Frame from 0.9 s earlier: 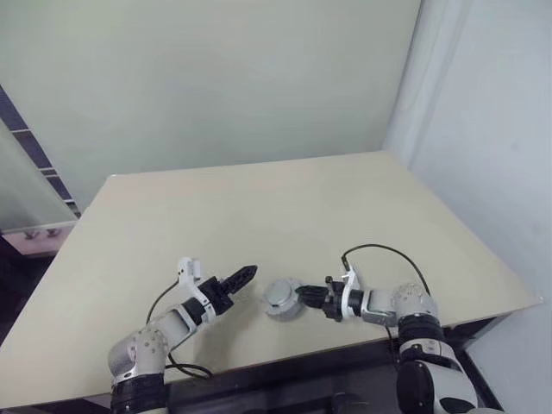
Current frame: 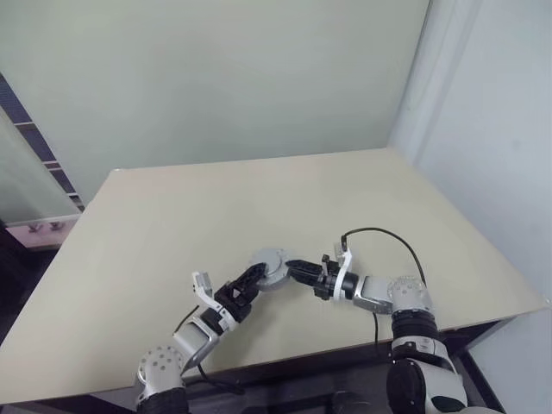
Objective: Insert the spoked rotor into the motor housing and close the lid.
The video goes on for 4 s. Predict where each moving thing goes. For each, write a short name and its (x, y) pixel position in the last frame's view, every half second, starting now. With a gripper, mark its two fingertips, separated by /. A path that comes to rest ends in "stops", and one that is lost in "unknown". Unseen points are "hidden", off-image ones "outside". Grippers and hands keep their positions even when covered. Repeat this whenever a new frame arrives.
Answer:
round gray motor housing: (271, 268) (270, 266) (269, 263) (246, 262) (207, 260) (196, 258) (184, 264) (175, 279) (177, 279)
left gripper: (265, 264)/(261, 278) (263, 260)/(261, 274) (262, 256)/(260, 270) (242, 255)/(240, 268) (209, 254)/(207, 266) (198, 251)/(196, 264) (187, 255)/(185, 268) (182, 258)/(173, 272) (199, 248)/(163, 249)
right gripper: (285, 263)/(288, 273) (283, 259)/(287, 270) (281, 255)/(286, 268) (281, 261)/(294, 264) (280, 280)/(301, 259) (277, 289)/(294, 261) (276, 290)/(294, 261) (281, 286)/(299, 259) (294, 275)/(314, 252)

